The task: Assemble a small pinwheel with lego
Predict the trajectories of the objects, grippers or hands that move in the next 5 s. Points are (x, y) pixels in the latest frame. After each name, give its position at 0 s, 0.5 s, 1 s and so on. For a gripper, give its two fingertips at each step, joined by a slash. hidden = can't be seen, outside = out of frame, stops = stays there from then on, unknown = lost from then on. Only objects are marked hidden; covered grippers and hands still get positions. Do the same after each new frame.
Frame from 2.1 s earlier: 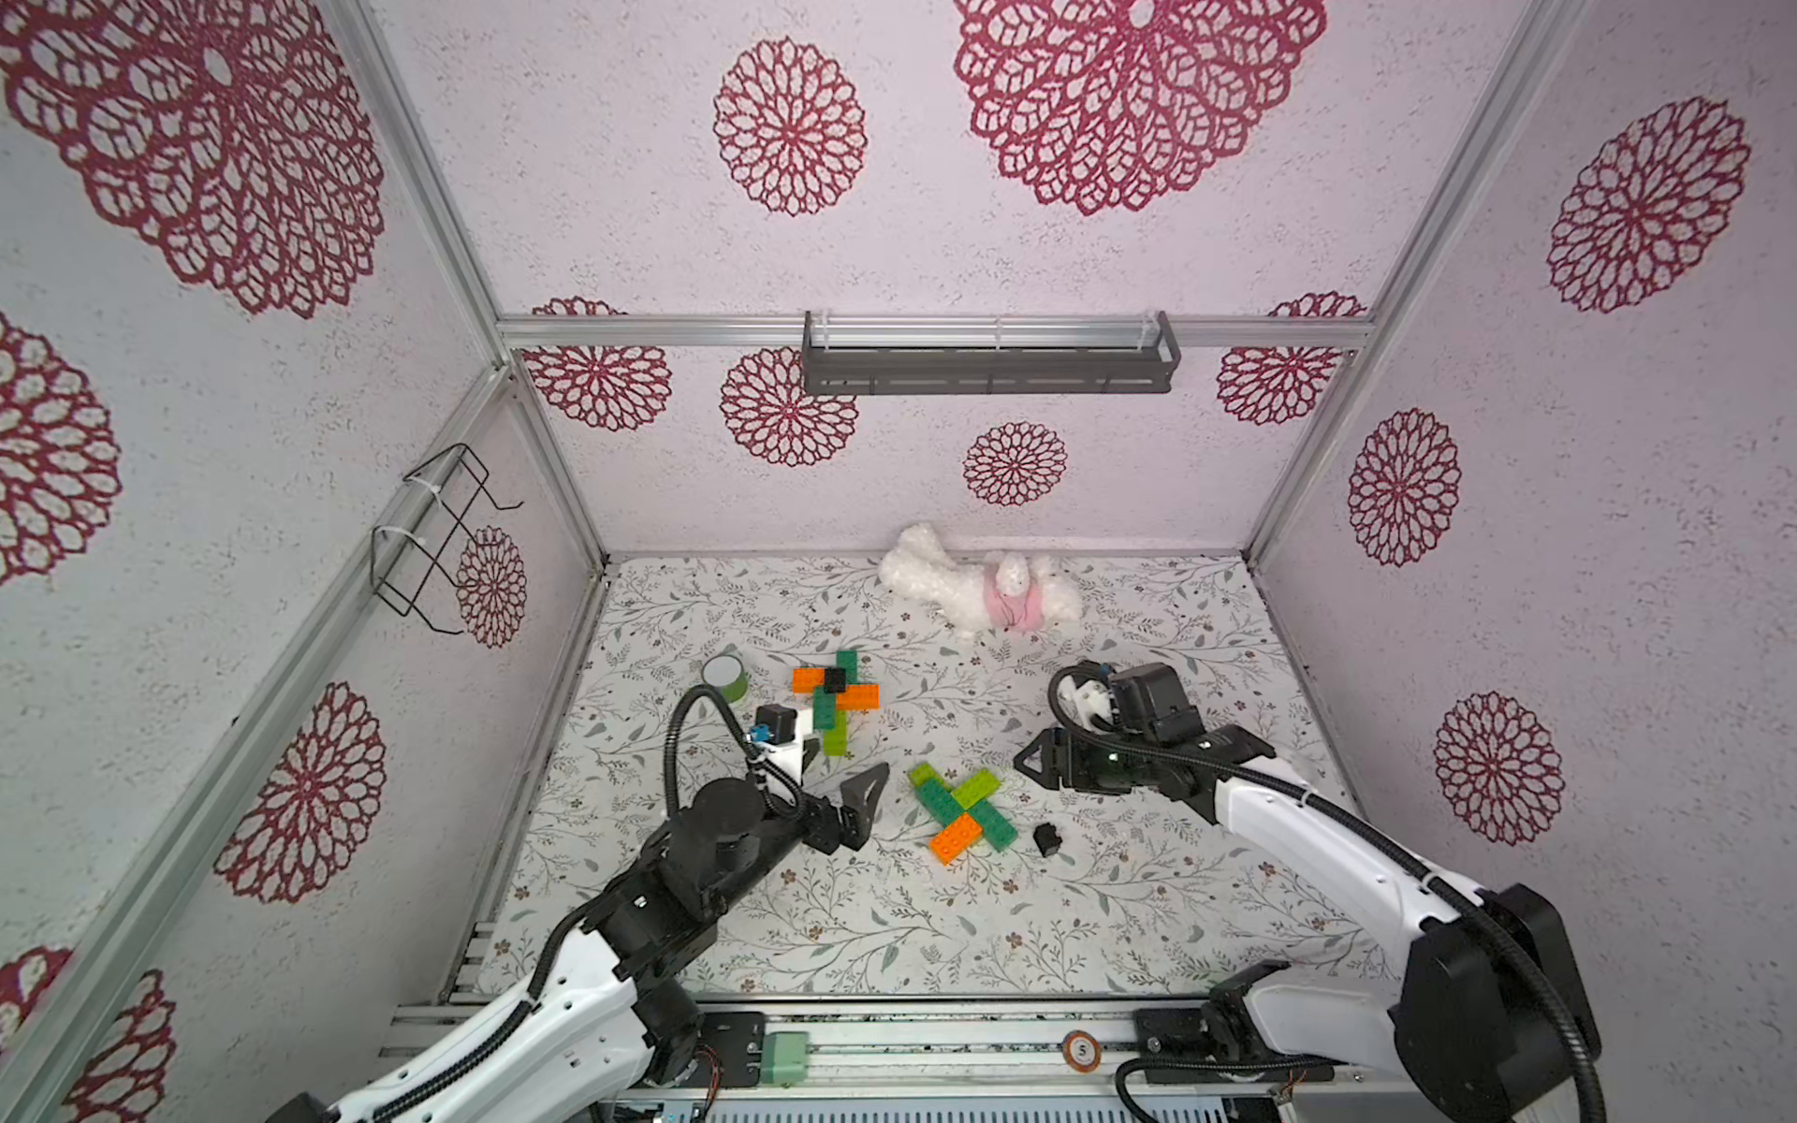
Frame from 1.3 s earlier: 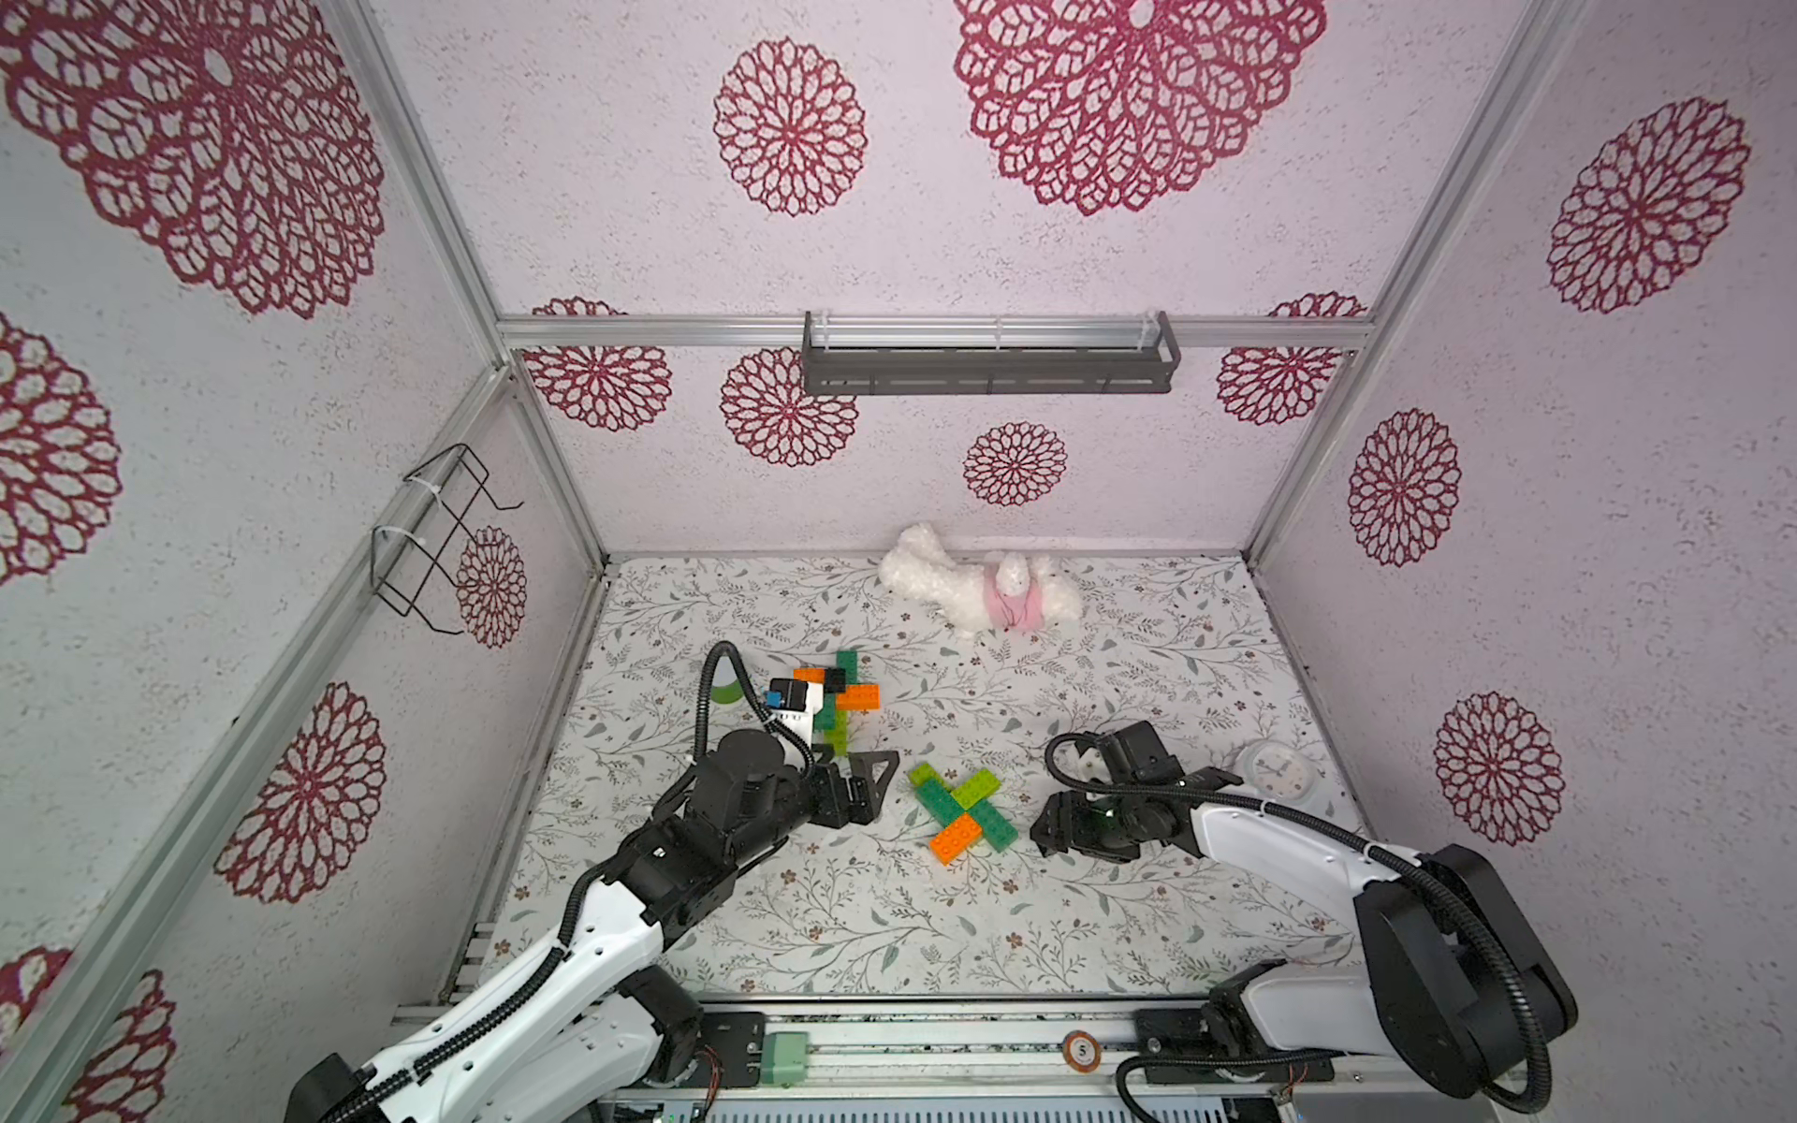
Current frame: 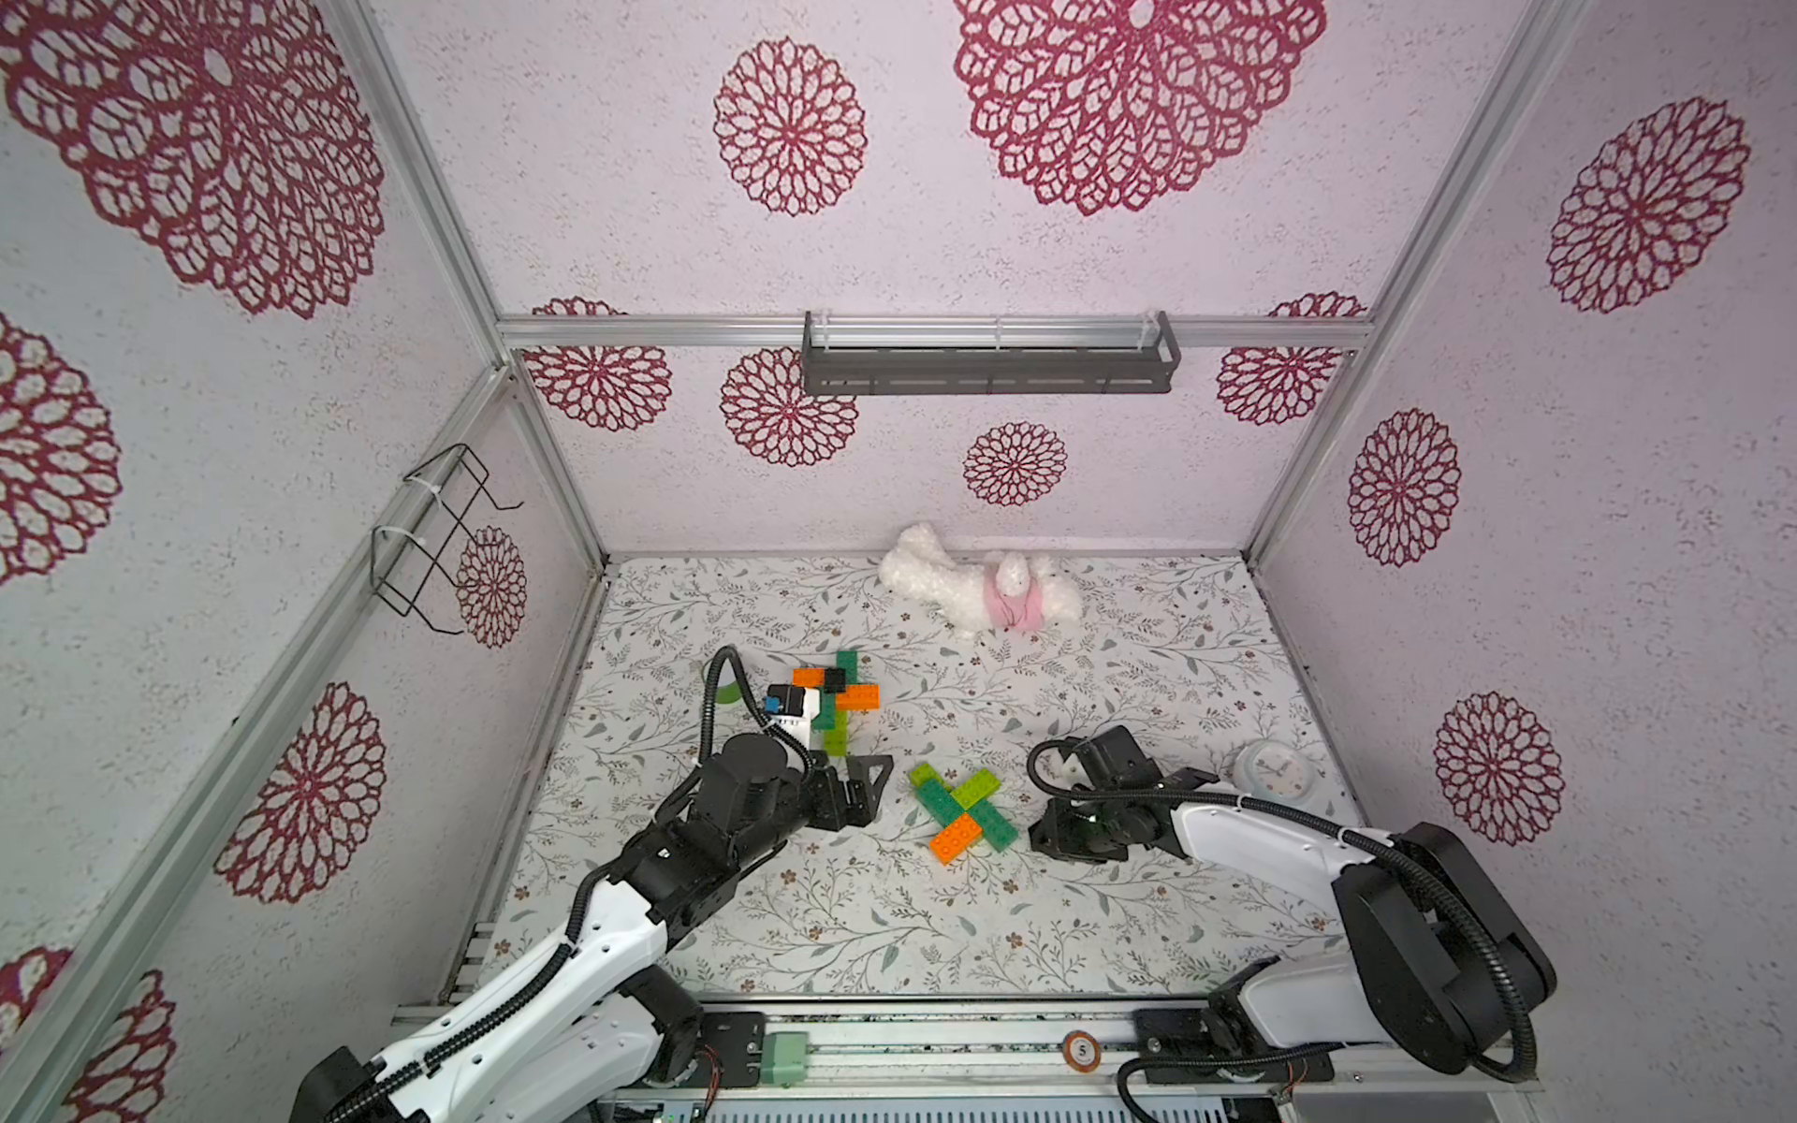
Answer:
small black lego brick: (1047, 837) hidden hidden hidden hidden hidden hidden hidden hidden hidden (969, 776)
robot's left gripper: (826, 756)/(890, 761) (818, 761)/(883, 763) (795, 764)/(862, 764) (782, 771)/(849, 769) (780, 775)/(848, 772) (782, 777)/(849, 773) (787, 782)/(853, 777) (787, 781)/(853, 776) (793, 767)/(857, 761) (814, 758)/(860, 744) (890, 781)/(935, 772)
robot's right gripper: (1033, 842)/(1047, 844) (1077, 819)/(1094, 820) (1111, 799)/(1129, 796) (1097, 801)/(1123, 793) (1052, 795)/(1082, 789) (1060, 771)/(1101, 772) (1057, 788)/(1101, 794) (1054, 781)/(1089, 786) (1057, 778)/(1079, 779) (996, 751)/(1012, 738) (961, 799)/(967, 774)

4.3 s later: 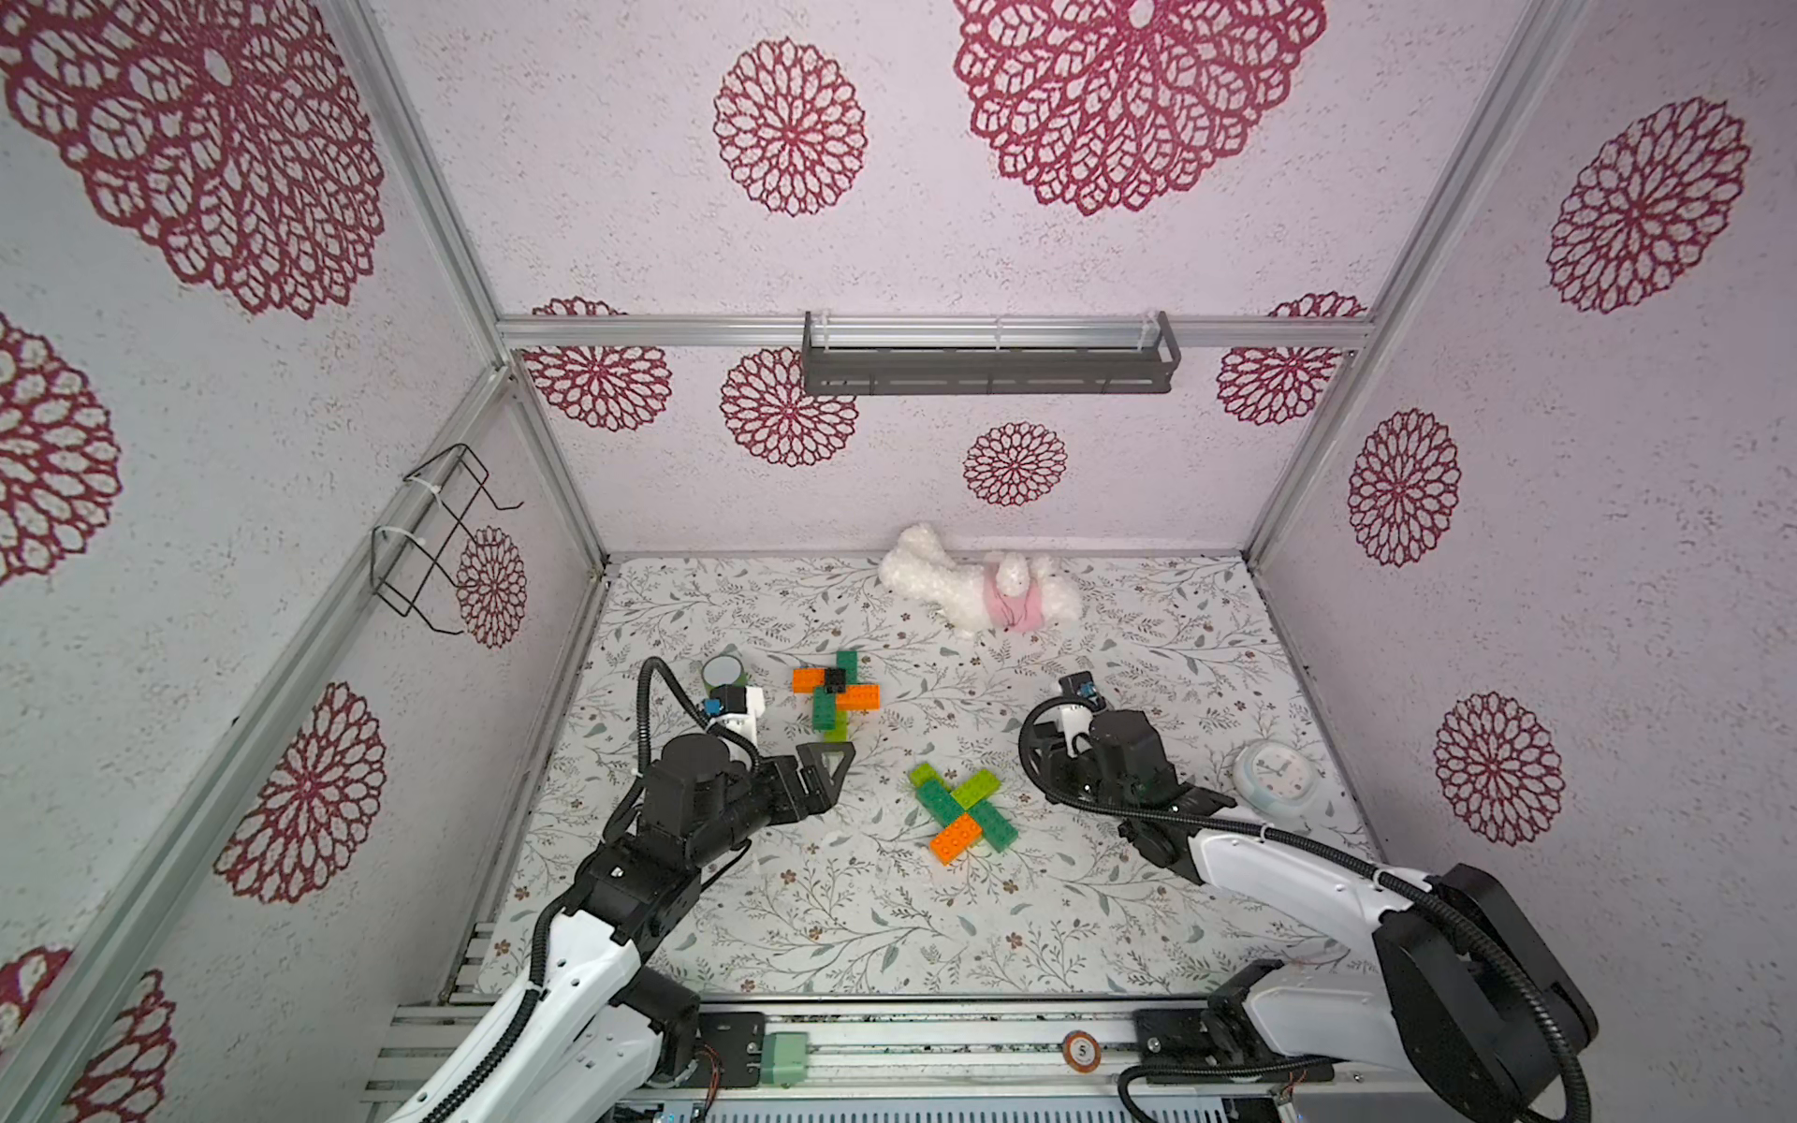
small black lego brick: hidden (974, 769) (960, 786) (960, 786) (960, 786) (963, 778) (932, 747) (939, 747) stops
robot's left gripper: (798, 762)/(853, 749) (852, 781)/(893, 765) (927, 774)/(965, 771) (948, 781)/(974, 777) (953, 786)/(973, 782) (958, 780)/(972, 775) (929, 749)/(936, 741) (936, 747)/(940, 741) stops
robot's right gripper: (1028, 743)/(1048, 738) (972, 782)/(981, 760) (958, 804)/(963, 778) (958, 804)/(963, 777) (957, 804)/(962, 777) (952, 809)/(966, 753) (968, 789)/(989, 724) (948, 787)/(956, 723) (943, 780)/(949, 729) stops

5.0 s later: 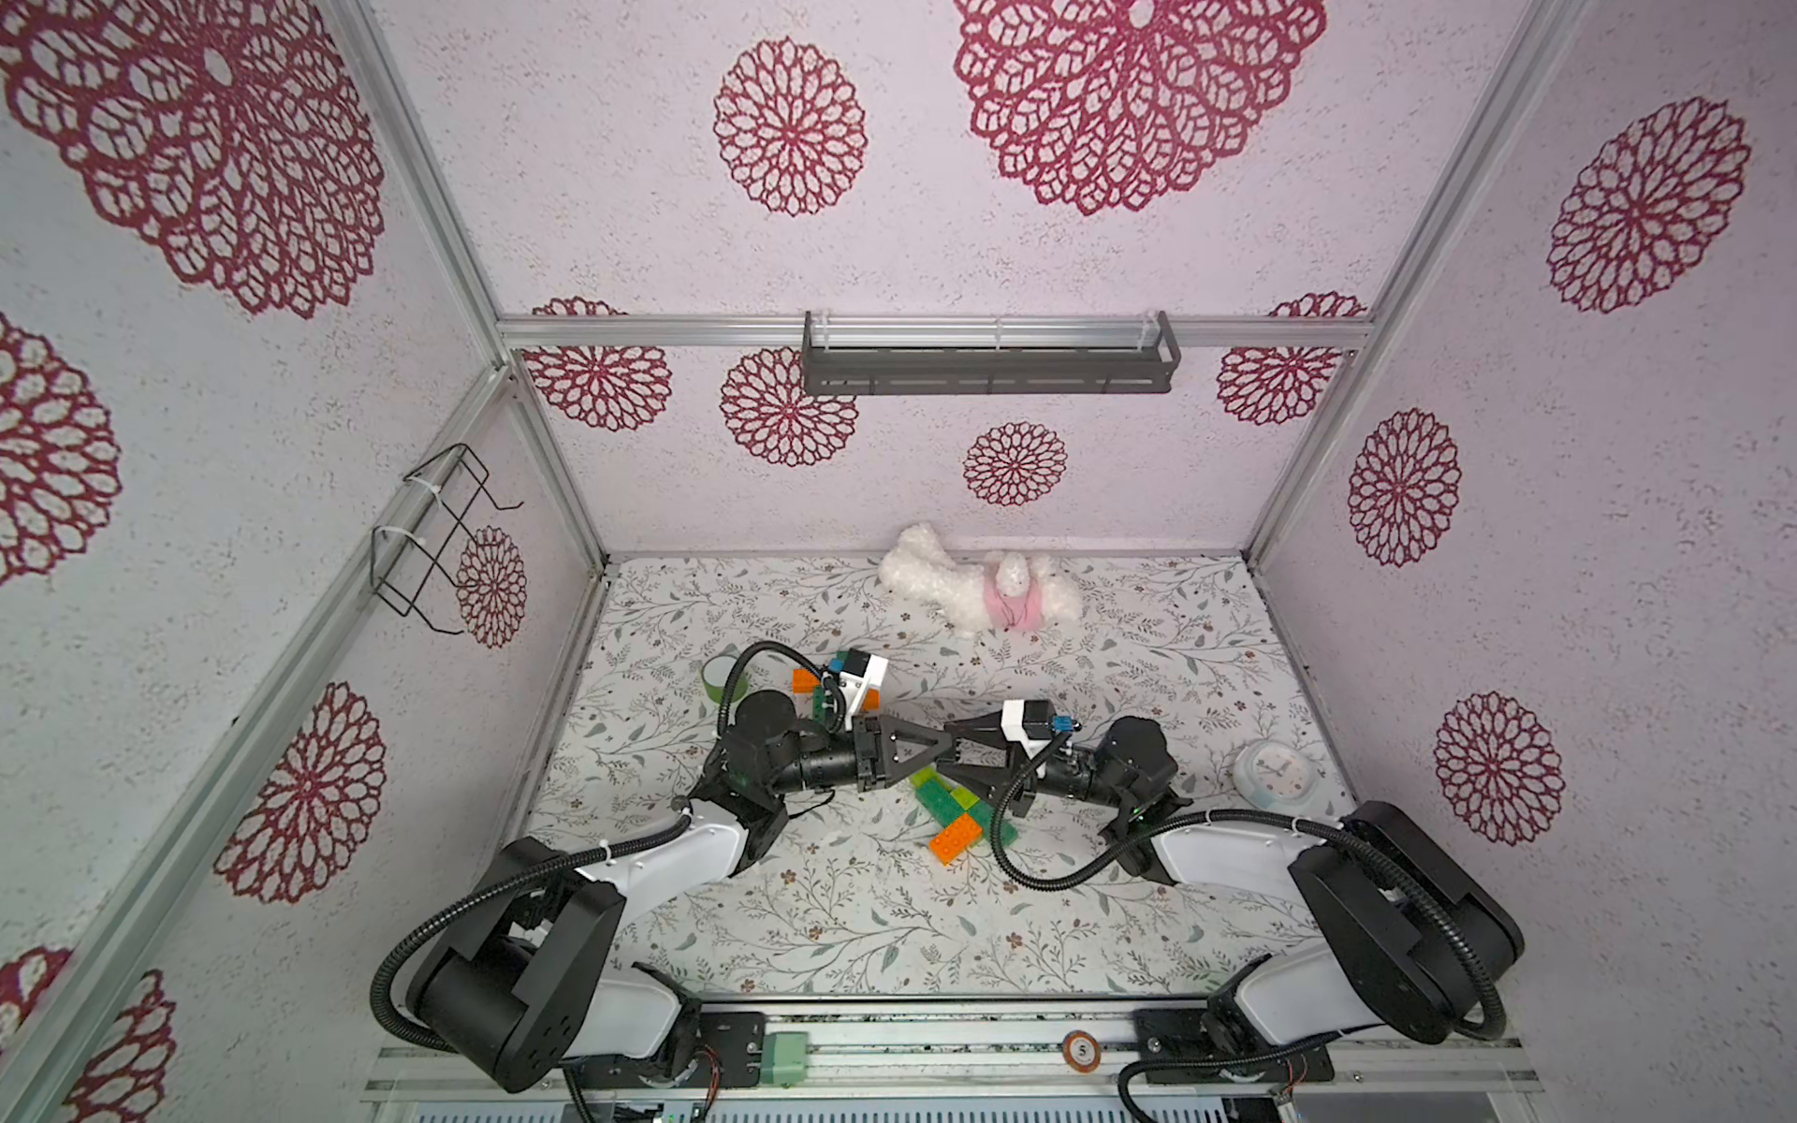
small black lego brick: (949, 747) (949, 745) (949, 744) (949, 744) (952, 744) (1008, 710) hidden hidden hidden hidden hidden
robot's left gripper: (946, 749)/(950, 743) (947, 750)/(951, 743) (947, 749)/(951, 742) (947, 749)/(951, 741) (943, 755)/(952, 738) (833, 706)/(878, 707) (777, 729)/(842, 732) (783, 778)/(852, 786) (765, 779)/(834, 791) stops
robot's right gripper: (941, 766)/(948, 729) (942, 764)/(949, 725) (942, 763)/(949, 725) (943, 763)/(948, 734) (947, 757)/(953, 733) (999, 715)/(1014, 703) (1021, 765)/(1042, 761) (969, 797)/(987, 787) (963, 809)/(980, 796) stops

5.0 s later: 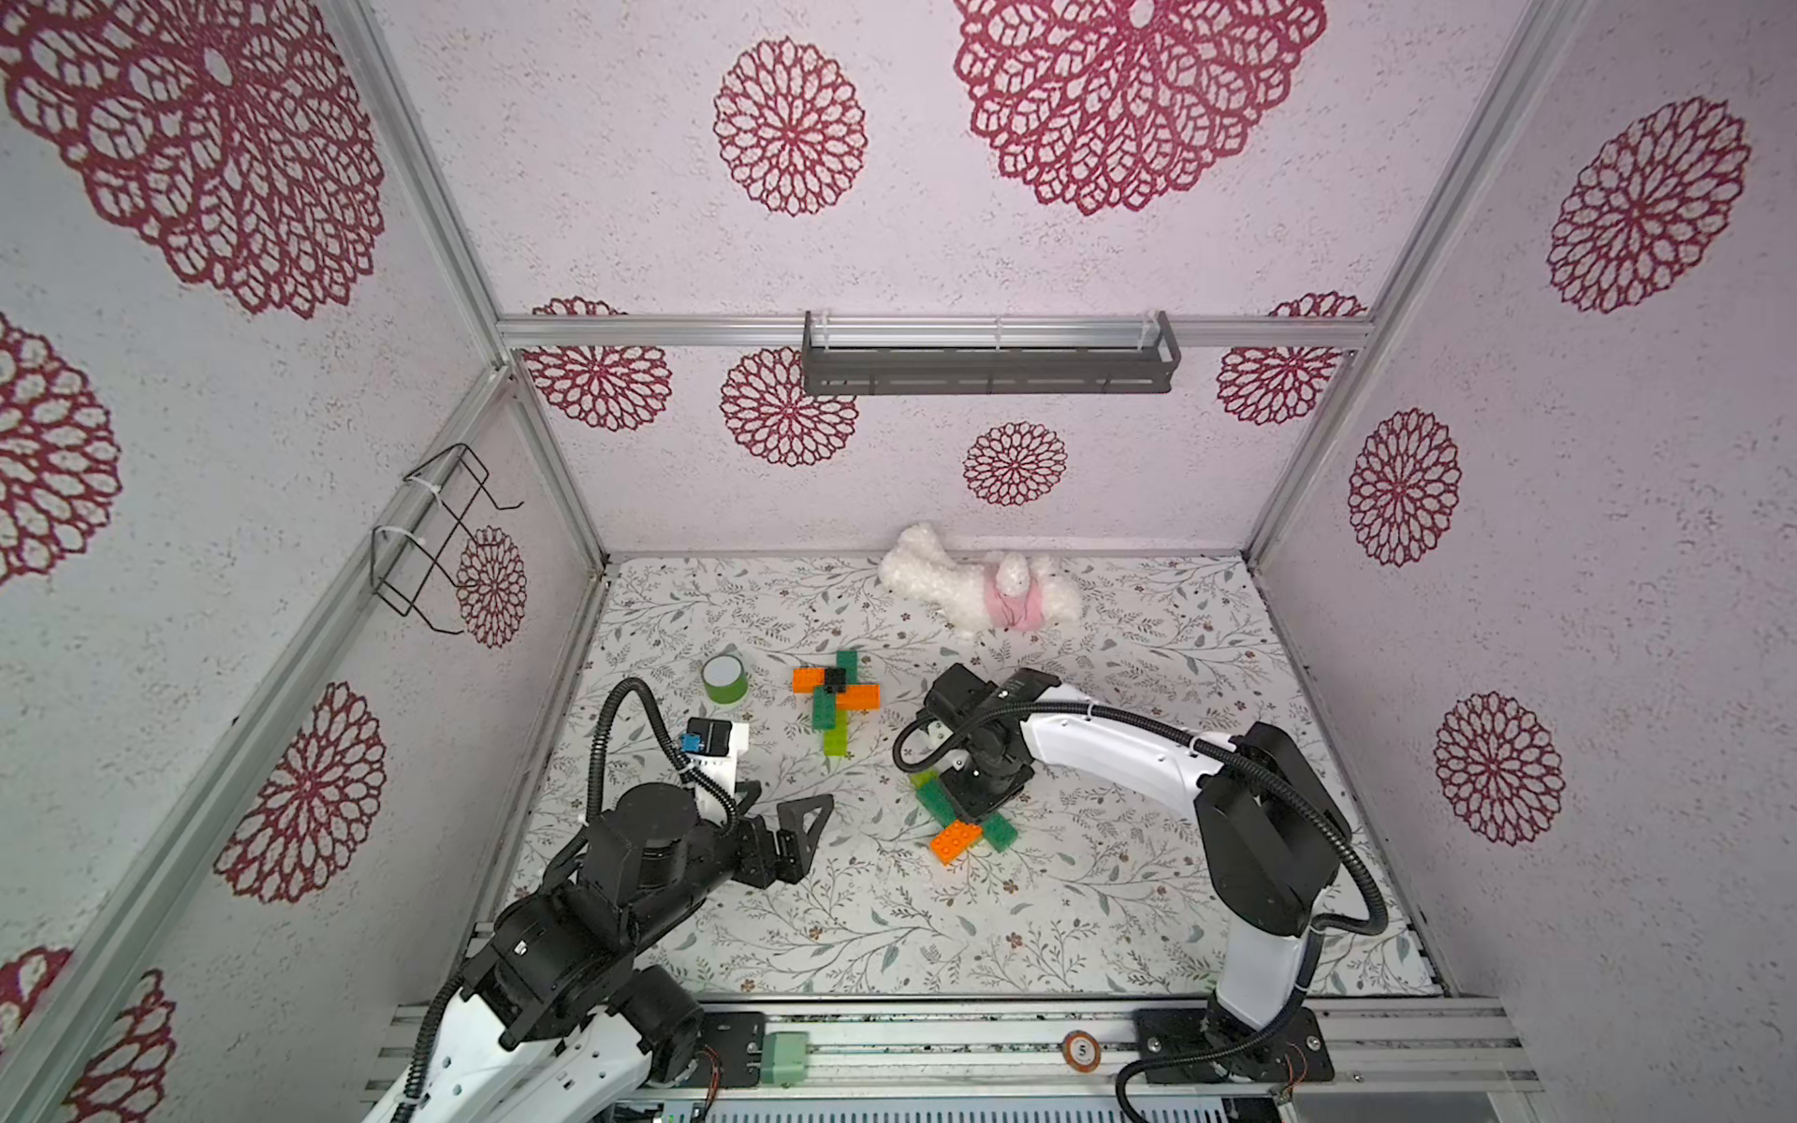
robot's left gripper: (764, 788)/(834, 803) (760, 791)/(830, 806) (759, 793)/(828, 808) (762, 795)/(831, 813) (762, 797)/(832, 816) (762, 797)/(832, 815) (761, 798)/(832, 815) (748, 795)/(820, 809) (728, 795)/(802, 801) (838, 803)/(899, 830) (898, 818)/(942, 868)
robot's right gripper: (959, 814)/(976, 802) (958, 818)/(975, 804) (957, 819)/(977, 805) (952, 823)/(978, 803) (949, 817)/(977, 796) (950, 805)/(976, 787) (952, 801)/(975, 787) (956, 800)/(974, 788) (951, 787)/(969, 776) (1021, 753)/(1042, 749) (1052, 790)/(1072, 790)

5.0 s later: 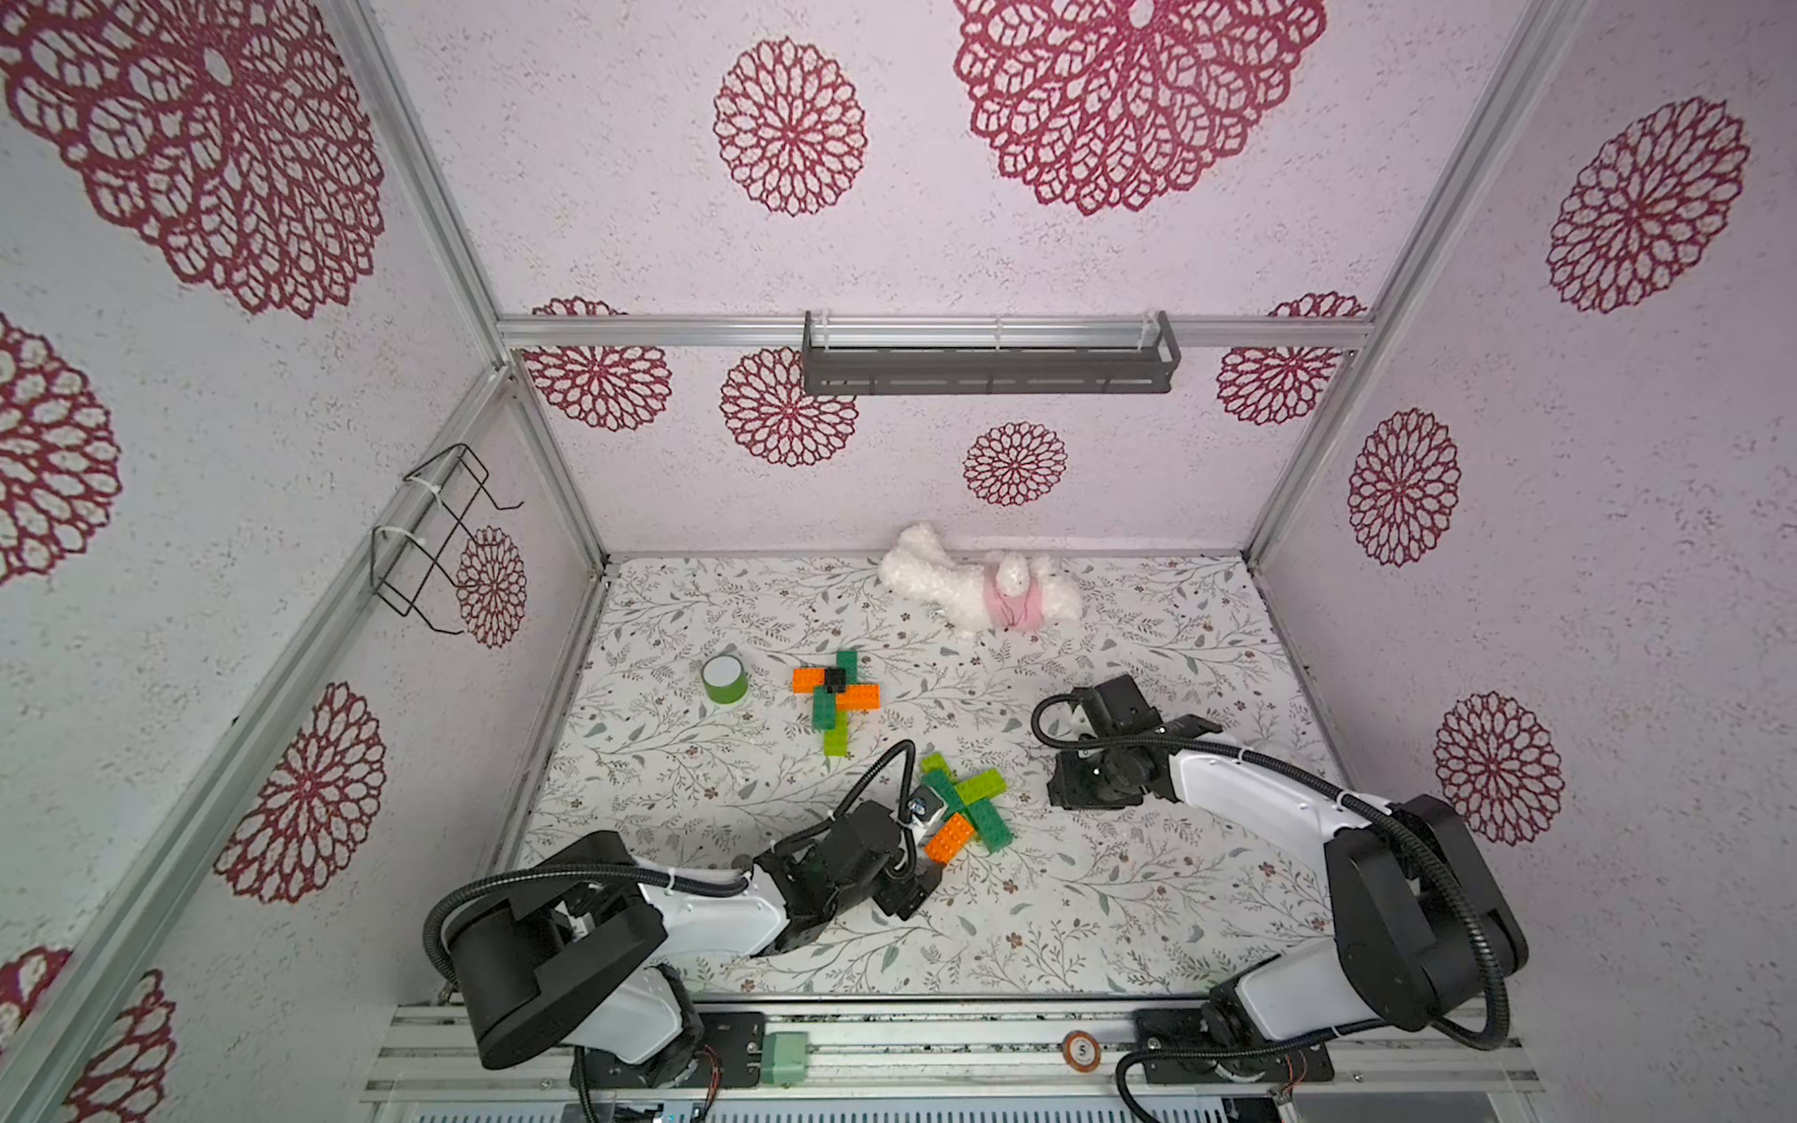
robot's left gripper: (898, 818)/(942, 868) (918, 822)/(951, 866) (922, 832)/(945, 864) (928, 834)/(943, 856) (931, 834)/(946, 856) (932, 834)/(947, 856) (934, 830)/(948, 853) stops
robot's right gripper: (1052, 790)/(1072, 790) (1048, 783)/(1077, 784) (1011, 763)/(1038, 759) (995, 776)/(1010, 771) (978, 786)/(989, 782) (966, 811)/(974, 807) (969, 820)/(977, 817) (971, 816)/(979, 813) (972, 814)/(986, 809) (987, 794)/(1012, 788) (984, 805)/(1009, 798)

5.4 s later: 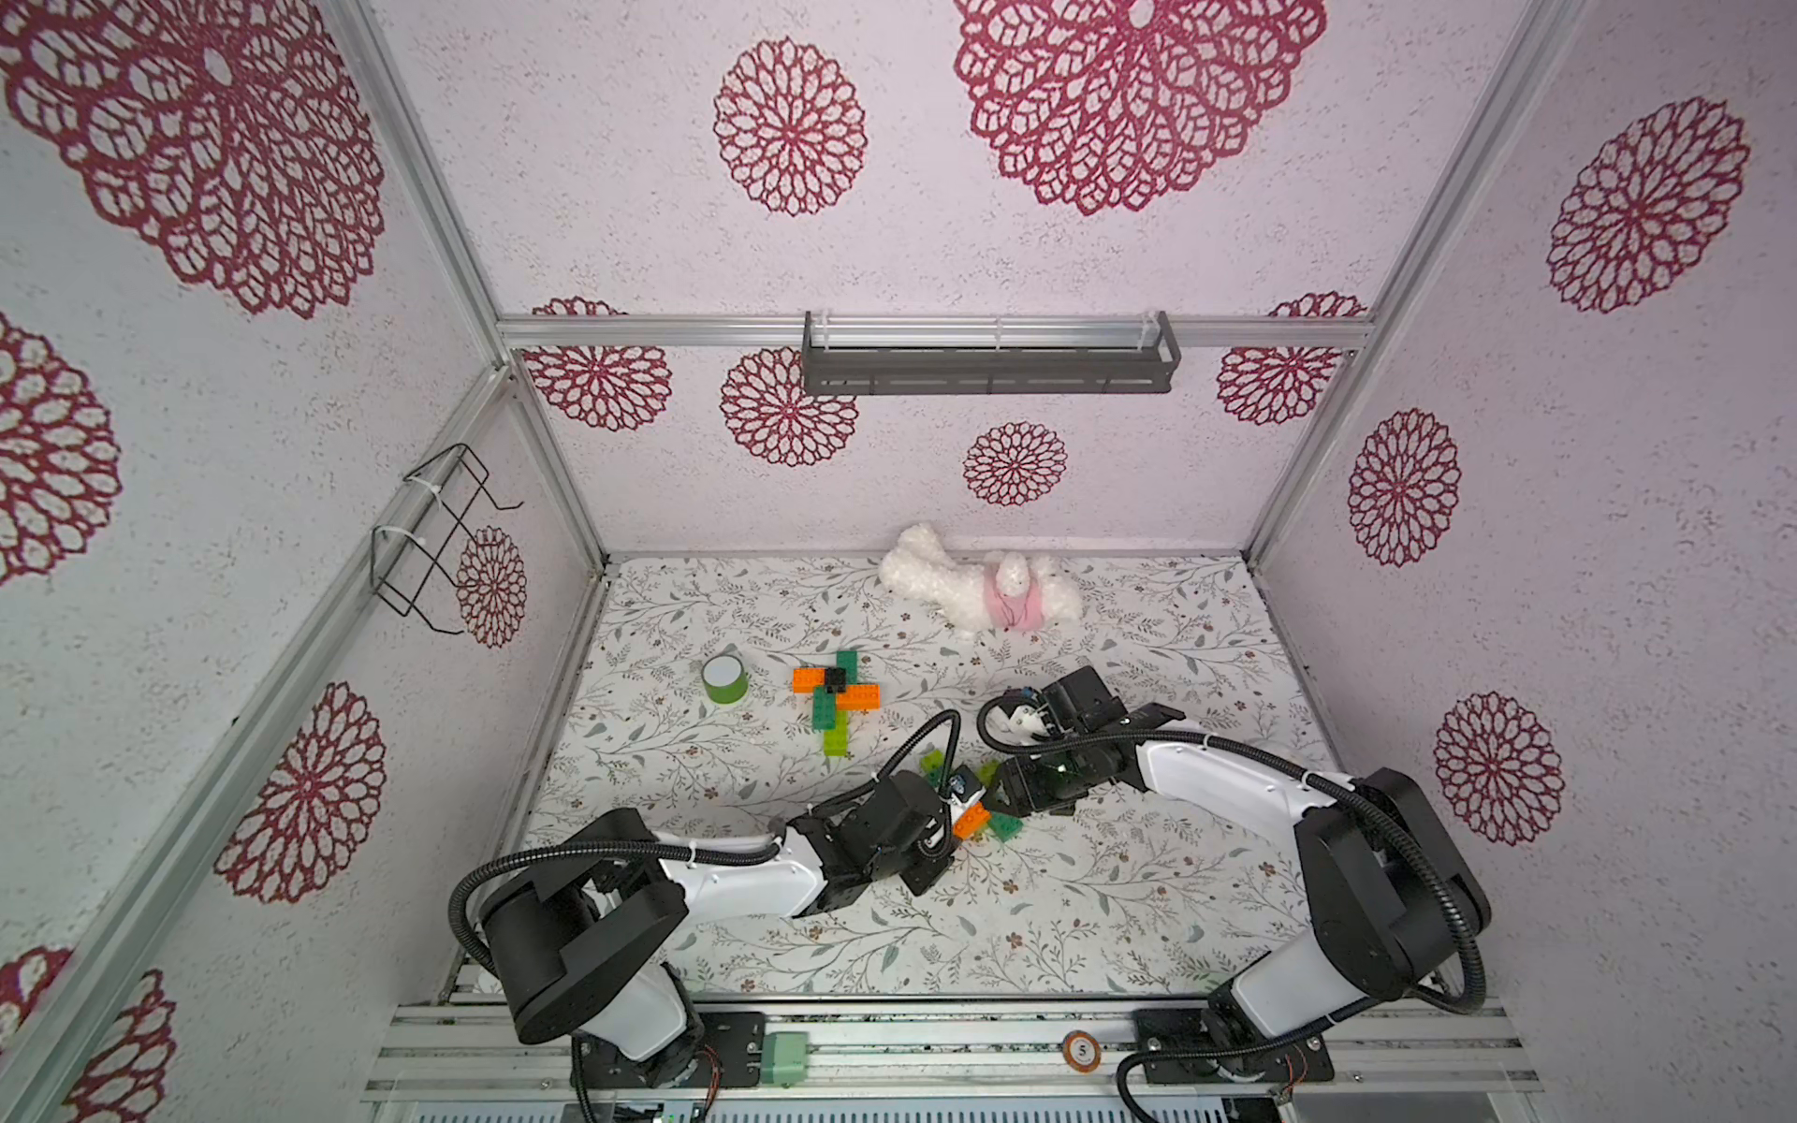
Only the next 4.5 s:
robot's left gripper: (941, 823)/(957, 843) (934, 830)/(950, 851) (941, 824)/(957, 844) (940, 824)/(956, 845) (942, 823)/(957, 843) (944, 812)/(964, 836) (919, 789)/(954, 821) (866, 723)/(926, 757) (792, 729)/(866, 749) (722, 729)/(798, 716)
robot's right gripper: (984, 802)/(1009, 796) (982, 800)/(1007, 795) (982, 804)/(1007, 798) (980, 812)/(1004, 806) (981, 812)/(1006, 804) (983, 812)/(1007, 805) (983, 812)/(1008, 804) (984, 807)/(1013, 800) (998, 734)/(1058, 730) (1043, 751)/(1103, 764)

